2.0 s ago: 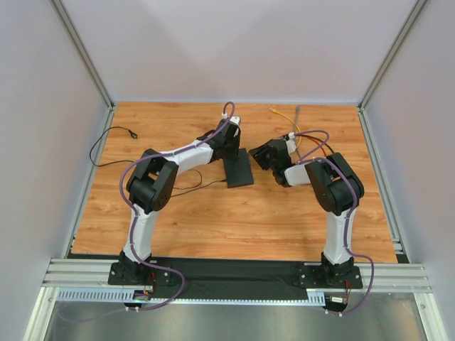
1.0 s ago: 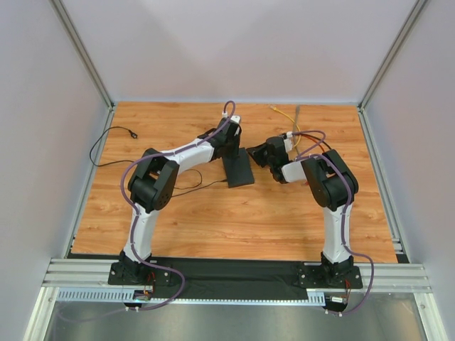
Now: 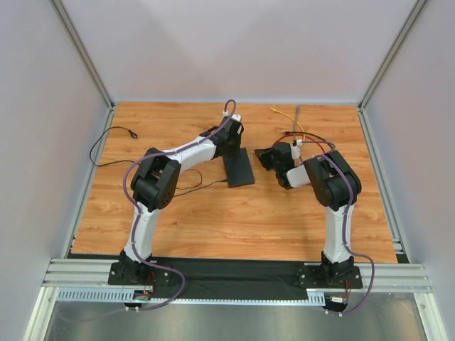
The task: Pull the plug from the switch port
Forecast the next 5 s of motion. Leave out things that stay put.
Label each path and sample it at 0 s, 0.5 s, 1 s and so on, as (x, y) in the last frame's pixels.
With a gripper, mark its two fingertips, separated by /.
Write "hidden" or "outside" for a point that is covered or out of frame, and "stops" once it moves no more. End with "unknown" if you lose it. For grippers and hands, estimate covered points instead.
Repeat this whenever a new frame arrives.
black network switch: (238, 168) (238, 168) (238, 168) (238, 168) (238, 168) (238, 168) (238, 168) (238, 168) (235, 167) (229, 167) (228, 167)
yellow ethernet cable: (289, 134) (304, 138) (318, 151) (321, 155) stops
robot's left gripper: (237, 155)/(237, 155) (237, 155)/(237, 155) (234, 160)/(234, 160) (227, 169)/(227, 169) (216, 175)/(221, 174) (212, 180)/(218, 178) (217, 184)/(223, 180) (216, 186)/(221, 180) (218, 183)/(221, 177) (213, 179)/(214, 176) (211, 179)/(212, 175)
robot's right gripper: (257, 151)/(258, 152) (274, 154)/(274, 155) (291, 173)/(291, 173) (302, 187)/(311, 194) (268, 181)/(284, 185) (244, 152)/(258, 154) (240, 154)/(253, 156) (241, 157)/(252, 160) (241, 165)/(245, 166) (238, 167)/(241, 168) (236, 166)/(240, 167)

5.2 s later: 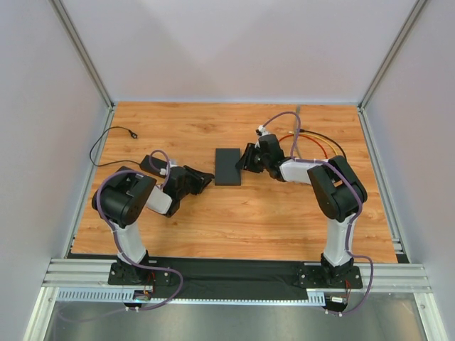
thin black power cord with plug: (183, 184) (183, 184) (183, 184) (183, 184) (183, 184) (183, 184) (183, 184) (181, 183) (177, 181) stops
robot's left gripper: (210, 178)/(212, 174) (211, 178)/(212, 175) (211, 177)/(211, 176) (211, 176)/(211, 175) (212, 176)/(212, 175) (211, 176)/(212, 175) (211, 176)/(211, 175) (209, 175)/(209, 174) (202, 173)/(203, 173) (195, 158)/(195, 158) (180, 163)/(185, 160)
robot's right gripper: (237, 165)/(242, 166) (234, 162)/(240, 162) (218, 160)/(224, 158) (217, 168)/(226, 165) stops

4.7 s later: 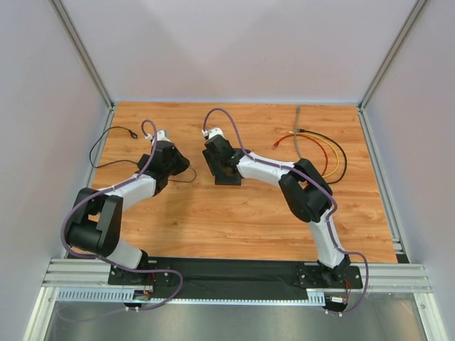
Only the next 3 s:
thin black power cord with plug: (171, 176) (177, 183) (178, 186) stops
robot's left gripper: (187, 161)/(187, 161) (177, 164)/(189, 159) (193, 164)/(207, 160) (202, 168)/(214, 168) (193, 192)/(205, 192) (196, 197)/(204, 198) (190, 199)/(196, 201)
robot's right gripper: (217, 168)/(229, 163) (218, 167)/(230, 163) (225, 171)/(238, 167) (241, 183)/(263, 180) (272, 202)/(294, 206) (275, 209)/(294, 217) (283, 195)/(290, 206)

